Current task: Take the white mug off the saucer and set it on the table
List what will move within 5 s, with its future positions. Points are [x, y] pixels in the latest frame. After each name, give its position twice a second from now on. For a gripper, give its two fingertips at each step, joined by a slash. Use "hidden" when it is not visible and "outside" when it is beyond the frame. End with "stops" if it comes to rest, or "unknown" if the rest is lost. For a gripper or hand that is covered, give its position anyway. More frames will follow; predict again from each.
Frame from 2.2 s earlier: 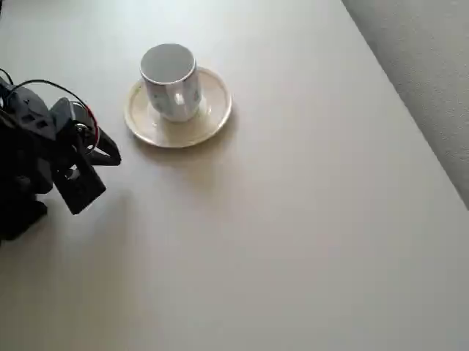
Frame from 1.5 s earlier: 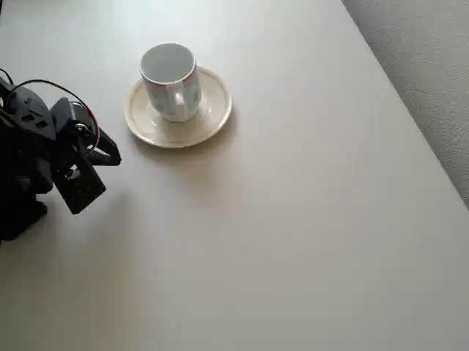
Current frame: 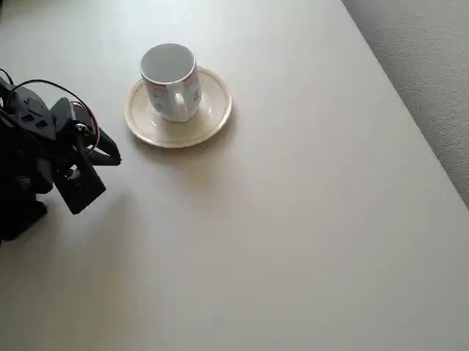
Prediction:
white patterned mug: [171, 83] [171, 83] [171, 83] [171, 83] [172, 84] [173, 87] [174, 90] [173, 88] [176, 135] [180, 196] [178, 188]
black robot gripper: [120, 159]/[119, 164] [132, 155]/[124, 166] [131, 86]/[120, 100] [145, 59]/[124, 72] [159, 76]/[135, 87] [159, 85]/[143, 93] [160, 95]/[150, 100] [158, 95]/[151, 100] [162, 140]/[154, 146] [168, 198]/[160, 203] [188, 190]/[158, 205]

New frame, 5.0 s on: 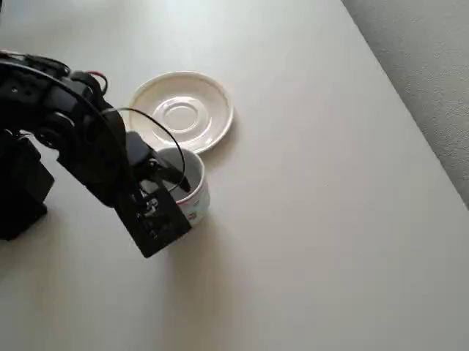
white patterned mug: [178, 188] [186, 182] [191, 178] stops
black robot gripper: [188, 190]/[158, 205] [136, 138]/[125, 148] [111, 129]/[111, 135] [126, 159]/[119, 166] [134, 155]/[119, 166] [134, 154]/[119, 165] [131, 156]/[119, 165] [122, 161]/[119, 165] stops

